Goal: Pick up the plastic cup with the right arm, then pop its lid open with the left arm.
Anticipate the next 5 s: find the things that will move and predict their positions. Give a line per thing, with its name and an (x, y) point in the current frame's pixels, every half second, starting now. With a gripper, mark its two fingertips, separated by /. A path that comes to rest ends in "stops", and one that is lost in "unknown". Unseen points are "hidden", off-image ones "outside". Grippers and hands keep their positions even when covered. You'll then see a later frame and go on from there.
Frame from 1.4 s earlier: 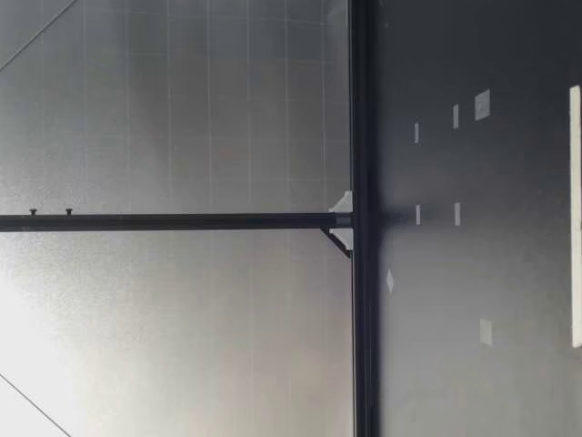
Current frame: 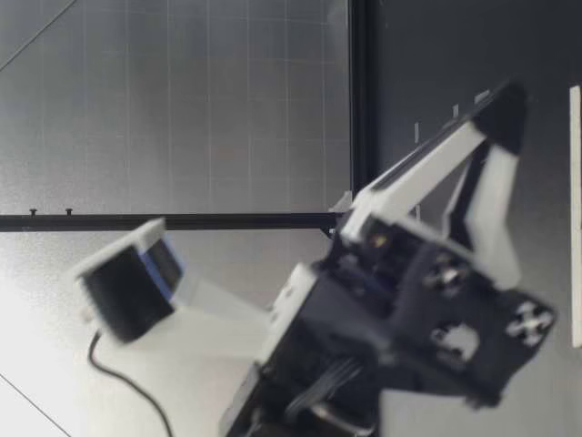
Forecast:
clear plastic cup: hidden hidden hidden hidden hidden (452, 40) (379, 66) (288, 98) (300, 111) (380, 80) (236, 62)
clear plastic lid: hidden hidden (580, 23) (549, 27) (496, 35) (443, 42) (358, 69) (264, 101) (268, 99) (376, 15) (522, 7)
left gripper: (513, 84)/(521, 88) (542, 81)/(546, 86) (570, 78)/(572, 83) (555, 95)/(557, 99) (510, 123)/(514, 128) (465, 152)/(472, 156) (348, 157)/(402, 160) (213, 156)/(324, 158) (148, 157)/(282, 157) (145, 169)/(261, 165) (201, 204)/(246, 202)
right gripper: outside outside outside outside outside (480, 25)/(458, 36) (410, 57)/(387, 62) (322, 98)/(298, 94) (339, 115)/(312, 109) (421, 85)/(399, 90) (267, 74)/(275, 89)

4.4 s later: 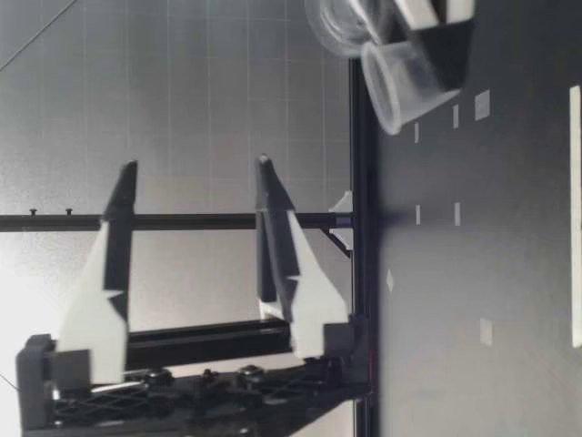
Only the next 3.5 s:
clear plastic cup: (409, 84) (265, 66) (189, 58) (202, 62) (208, 62) stops
clear plastic lid: (347, 16) (493, 8) (580, 4) stops
left gripper: (134, 162)/(264, 157) (189, 197)/(249, 194) (239, 218)/(251, 218) (256, 218)/(263, 219) stops
right gripper: (452, 87)/(424, 90) (298, 77)/(300, 89) (217, 73)/(236, 91) (230, 76)/(247, 93) (237, 76)/(253, 93) stops

